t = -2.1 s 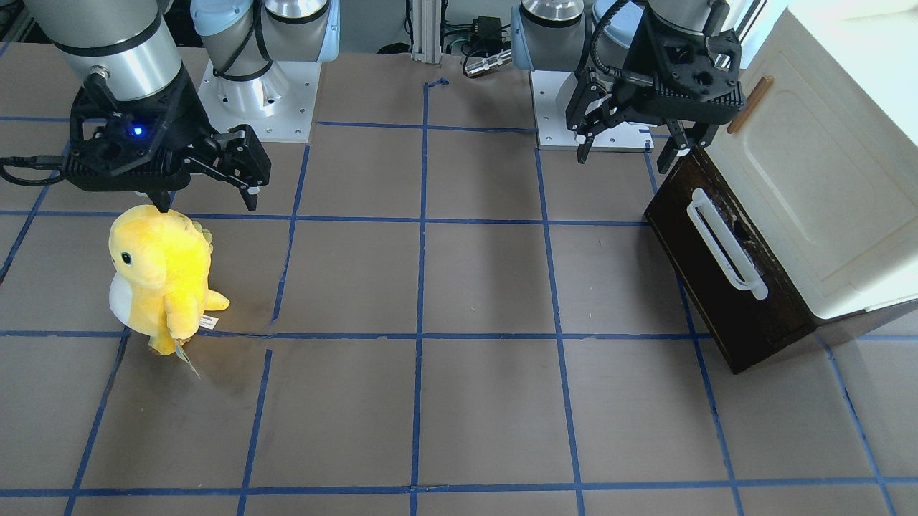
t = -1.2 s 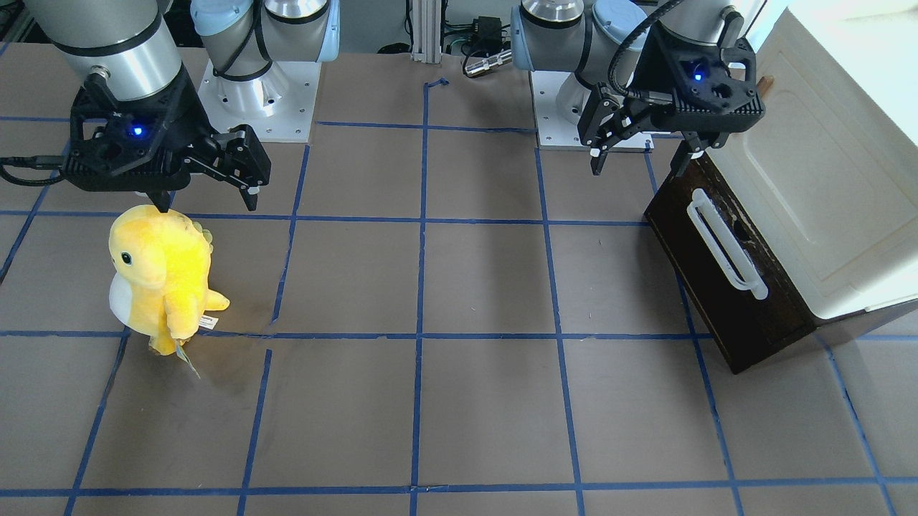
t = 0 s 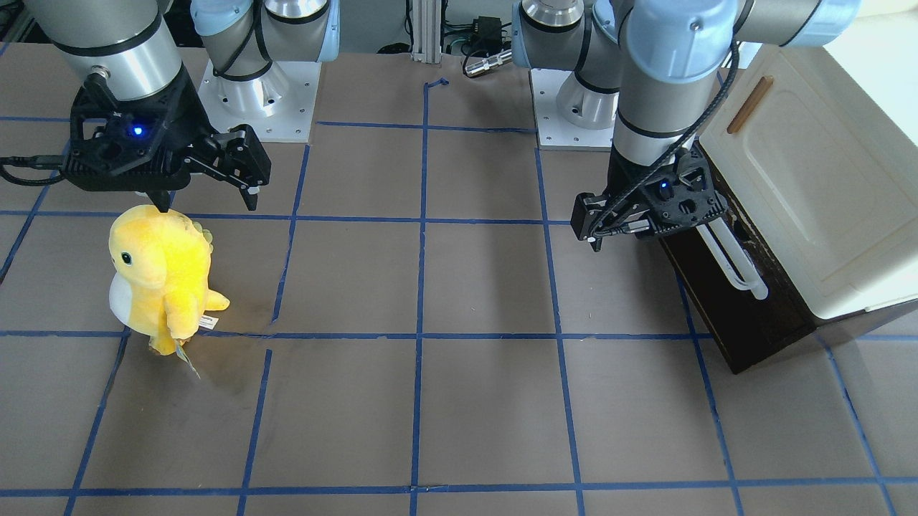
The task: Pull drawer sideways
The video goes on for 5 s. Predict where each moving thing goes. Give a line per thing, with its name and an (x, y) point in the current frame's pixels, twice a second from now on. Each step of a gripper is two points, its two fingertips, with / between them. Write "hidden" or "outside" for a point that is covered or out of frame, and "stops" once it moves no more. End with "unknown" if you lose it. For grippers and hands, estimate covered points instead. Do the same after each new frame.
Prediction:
robot's left gripper: (658, 225)/(596, 244) (661, 244)/(609, 274) (681, 240)/(632, 267) (690, 236)/(644, 260) (717, 237)/(671, 260) (727, 245)/(684, 265) (729, 246)/(687, 263) (736, 241)/(694, 257) (736, 240)/(697, 254) (734, 242)/(704, 253) (733, 242)/(706, 252)

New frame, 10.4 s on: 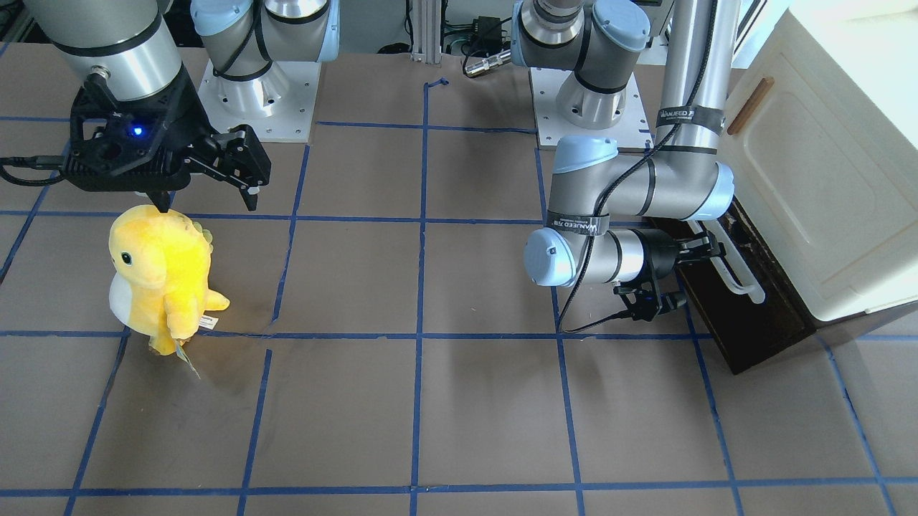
dark wooden drawer with white handle: (790, 239) (783, 241) (775, 244) (767, 246) (757, 248) (748, 250) (740, 252) (737, 254) stops
robot's left gripper: (720, 251)/(709, 255) (713, 254)/(702, 259) (707, 256)/(696, 260) (693, 259)/(682, 263) (684, 260)/(673, 264) (675, 262)/(664, 266) (666, 262)/(655, 266) (664, 262)/(652, 267) (659, 268)/(647, 272) (657, 269)/(642, 274) (667, 262)/(620, 276)

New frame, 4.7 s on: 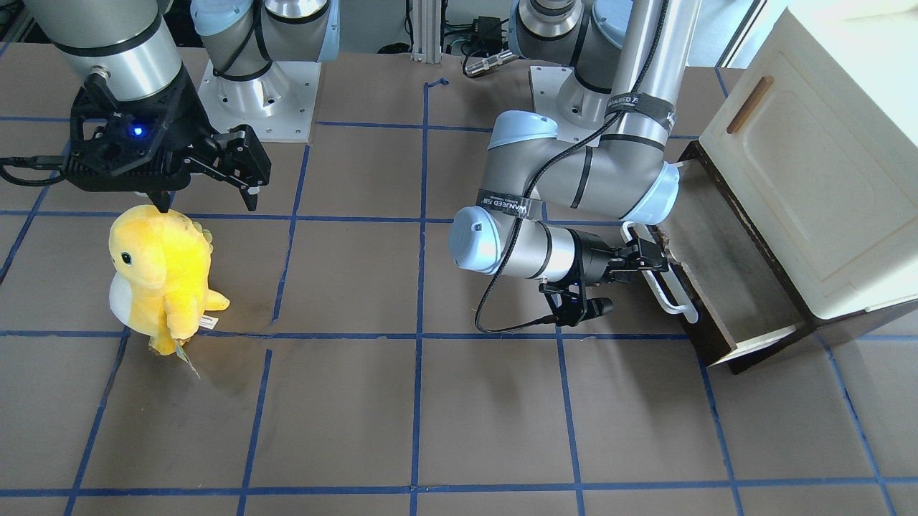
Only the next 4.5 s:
robot's left gripper: (663, 266)/(635, 276) (661, 264)/(607, 275) (638, 237)/(571, 243) (636, 186)/(564, 183) (662, 186)/(591, 179) (661, 194)/(589, 187) (668, 185)/(595, 179) stops

